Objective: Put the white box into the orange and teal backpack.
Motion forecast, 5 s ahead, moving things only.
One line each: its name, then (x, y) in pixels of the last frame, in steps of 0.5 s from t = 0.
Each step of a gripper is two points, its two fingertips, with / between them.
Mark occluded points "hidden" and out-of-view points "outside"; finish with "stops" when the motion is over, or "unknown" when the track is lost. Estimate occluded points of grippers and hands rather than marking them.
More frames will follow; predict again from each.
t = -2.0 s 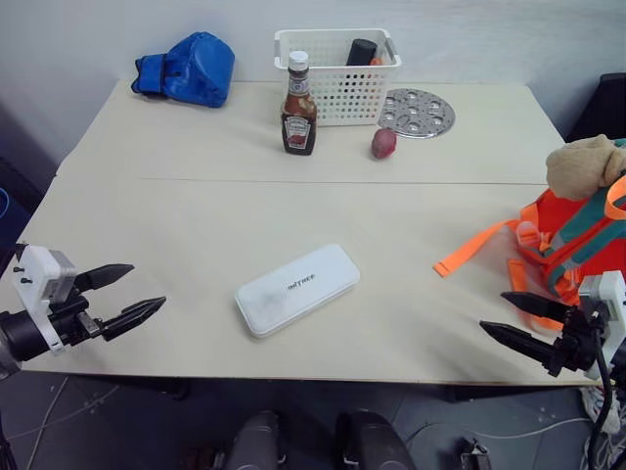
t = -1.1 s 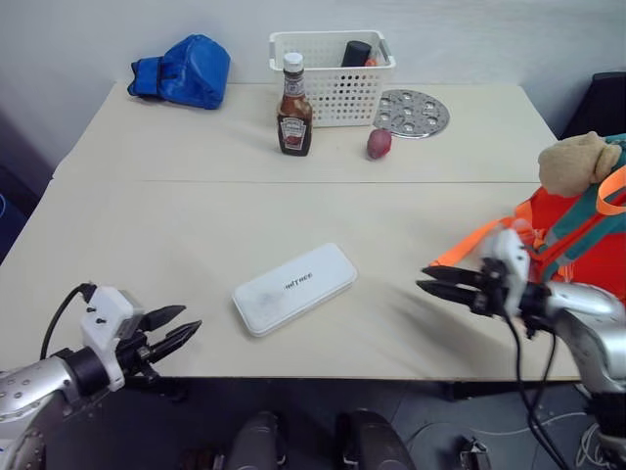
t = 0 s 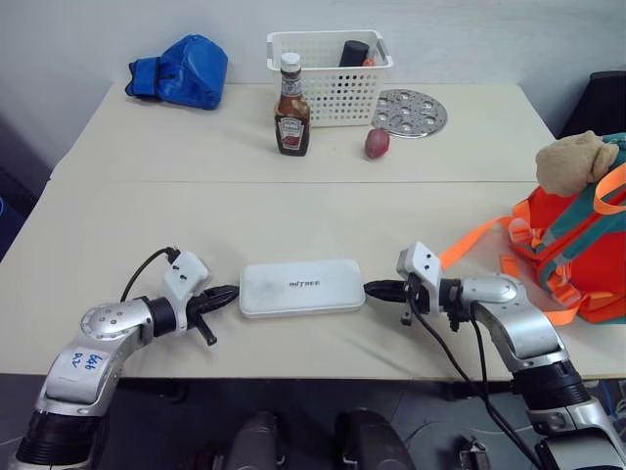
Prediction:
white rectangular box: (303, 288) (303, 288) (303, 286) (304, 281) (303, 271) (294, 245) (286, 218) (281, 212) (285, 212) (247, 201) (226, 201)
orange and teal backpack: (599, 240) (599, 240) (599, 240) (599, 240) (599, 240) (599, 240) (599, 240) (599, 237) (600, 232) (540, 209) (472, 226)
beige plush keychain: (581, 166) (581, 166) (581, 166) (581, 166) (581, 166) (581, 166) (581, 166) (582, 160) (583, 149) (463, 163) (405, 208)
left gripper: (238, 288)/(239, 292) (216, 281)/(222, 286) (241, 276)/(247, 273) (271, 279)/(279, 274) (276, 272)/(283, 267) (267, 255)/(275, 248) (258, 238)/(266, 230) (257, 233)/(264, 224) (262, 233)/(269, 224) (231, 221)/(238, 211) (210, 220)/(216, 211)
right gripper: (364, 285)/(364, 289) (368, 282)/(368, 285) (366, 280)/(366, 283) (366, 284)/(366, 287) (389, 284)/(385, 288) (477, 278)/(457, 285) (565, 272)/(529, 281) (584, 246)/(549, 253) (561, 204)/(534, 213) (461, 228)/(440, 239) (449, 283)/(434, 300)

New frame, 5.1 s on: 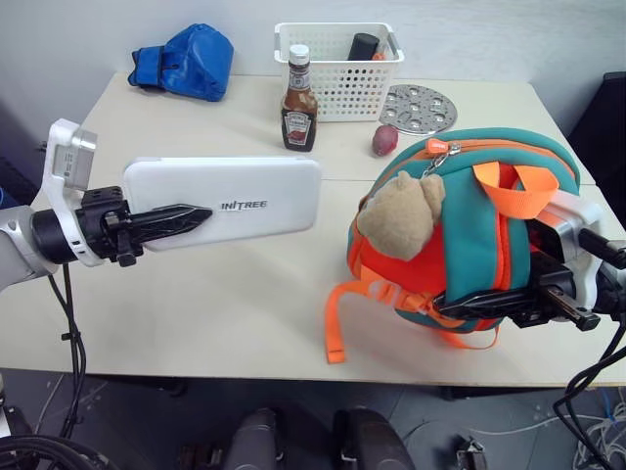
white rectangular box: (224, 201) (276, 180) (295, 170) hidden hidden hidden hidden hidden hidden hidden hidden
orange and teal backpack: (463, 229) (462, 237) (464, 244) (466, 247) (463, 245) (460, 243) (455, 241) (454, 238) (451, 239) (444, 238) (410, 230)
beige plush keychain: (399, 214) (399, 230) (404, 239) (403, 239) (396, 237) (388, 235) (384, 230) (375, 227) (370, 218) (347, 199) (277, 206)
left gripper: (207, 220)/(213, 211) (252, 203)/(258, 195) (269, 194)/(274, 186) (312, 202)/(318, 200) (366, 212)/(370, 218) (400, 214)/(404, 233) (359, 180)/(370, 235) (377, 180)/(384, 241) (364, 188)/(373, 232) (335, 175)/(340, 203) (272, 185)/(269, 208)
right gripper: (449, 291)/(435, 308) (451, 306)/(438, 325) (457, 317)/(446, 336) (453, 318)/(442, 338) (445, 317)/(434, 337) (436, 314)/(424, 334) (419, 305)/(406, 323) (412, 302)/(399, 319) (409, 303)/(397, 320) (408, 302)/(395, 320) (405, 293)/(392, 307)

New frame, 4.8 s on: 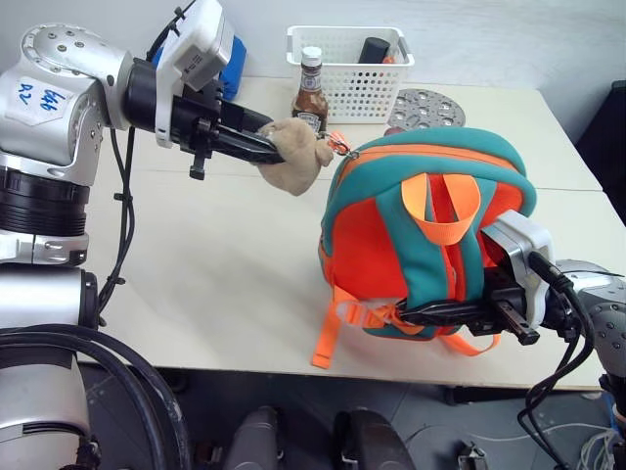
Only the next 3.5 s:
orange and teal backpack: (424, 231) (389, 229) (428, 240) (418, 238) (394, 234) (395, 231) stops
beige plush keychain: (292, 155) (253, 282) (303, 232) (266, 222) (243, 212) (252, 231) (261, 251) (254, 264)
left gripper: (283, 131)/(286, 159) (256, 266)/(245, 283) (302, 217)/(301, 235) (262, 203)/(260, 225) (242, 194)/(236, 214) (252, 212)/(249, 238) (263, 229)/(261, 262) (254, 240)/(257, 282)
right gripper: (410, 299)/(397, 315) (397, 284)/(383, 295) (386, 302)/(373, 318) (382, 302)/(369, 319) (379, 299)/(365, 317) (383, 288)/(363, 314) (387, 278)/(362, 311) (405, 267)/(374, 311)

